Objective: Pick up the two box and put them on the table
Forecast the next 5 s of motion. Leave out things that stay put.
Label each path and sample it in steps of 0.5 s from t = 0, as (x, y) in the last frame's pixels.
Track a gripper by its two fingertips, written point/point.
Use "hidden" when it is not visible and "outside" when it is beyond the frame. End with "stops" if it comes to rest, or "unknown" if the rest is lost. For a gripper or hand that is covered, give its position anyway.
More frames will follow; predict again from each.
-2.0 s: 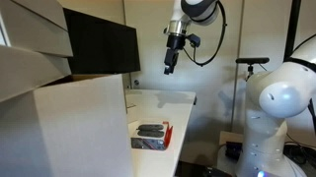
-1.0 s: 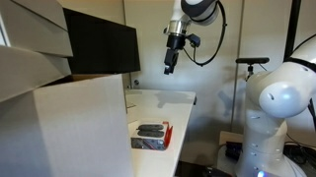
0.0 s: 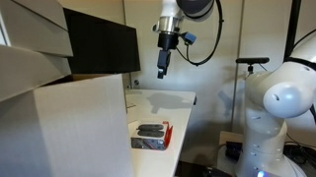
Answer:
gripper: (164, 75)/(160, 79) (162, 79)/(155, 82) (158, 85)/(149, 90) (160, 95)/(152, 104) (149, 80)/(139, 85) (133, 56)/(120, 55) (118, 30)/(100, 23) (136, 1)/outside outside outside outside

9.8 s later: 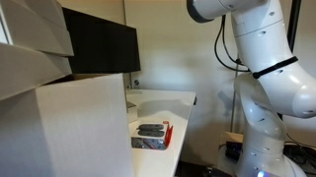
white cardboard box: (33, 4) (33, 4) (35, 4) (46, 9) (60, 16) (71, 22) (75, 21) (79, 20) (99, 24) (121, 27) (131, 37)
white cardboard box: (22, 29) (22, 29) (22, 29) (26, 30) (34, 35) (43, 40) stops
gripper: outside outside outside outside (30, 20)/(61, 14) (54, 27)/(76, 22) (62, 28)/(83, 24) (62, 22)/(79, 19) (84, 27)/(98, 23) (109, 29)/(120, 25) (123, 39)/(133, 36)

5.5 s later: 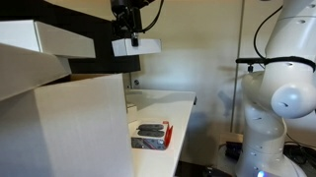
white cardboard box: (136, 47) (135, 50) (138, 61) (143, 71) (156, 81) (165, 89) (165, 96) (165, 102) stops
gripper: (124, 49)/(135, 47) (123, 53)/(133, 50) (122, 64)/(132, 62) (133, 74)/(140, 73) (146, 82)/(151, 82) (155, 88)/(158, 91) (158, 94)/(159, 98) (153, 97)/(153, 102) (144, 93)/(144, 98) (142, 79)/(143, 80) (133, 71)/(140, 67)

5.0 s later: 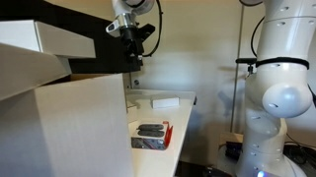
white cardboard box: (43, 40) (43, 40) (43, 40) (43, 40) (43, 40) (43, 40) (43, 40) (43, 40) (39, 40) (36, 39) (35, 40)
gripper: (133, 71)/(140, 67) (135, 57)/(147, 50) (120, 45)/(135, 40) (106, 41)/(125, 36) (84, 35)/(111, 32) (67, 28)/(99, 26) (54, 32)/(90, 30) (34, 32)/(76, 31) (19, 35)/(64, 34) (12, 37)/(58, 36) (13, 40)/(56, 39)

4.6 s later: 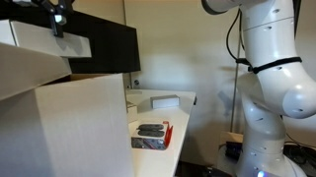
white cardboard box: (36, 39) (35, 40) (36, 39) (59, 40) (85, 36) (114, 36) (133, 45) (147, 58) (152, 67) (158, 75) (162, 83)
gripper: (12, 38)/(58, 37) (13, 40)/(56, 39) (14, 39)/(56, 38) (44, 40)/(76, 37) (73, 36)/(96, 33) (104, 34)/(120, 31) (129, 46)/(140, 43) (139, 58)/(146, 56) (139, 70)/(144, 70) (147, 78)/(151, 79) (157, 82)/(161, 83)

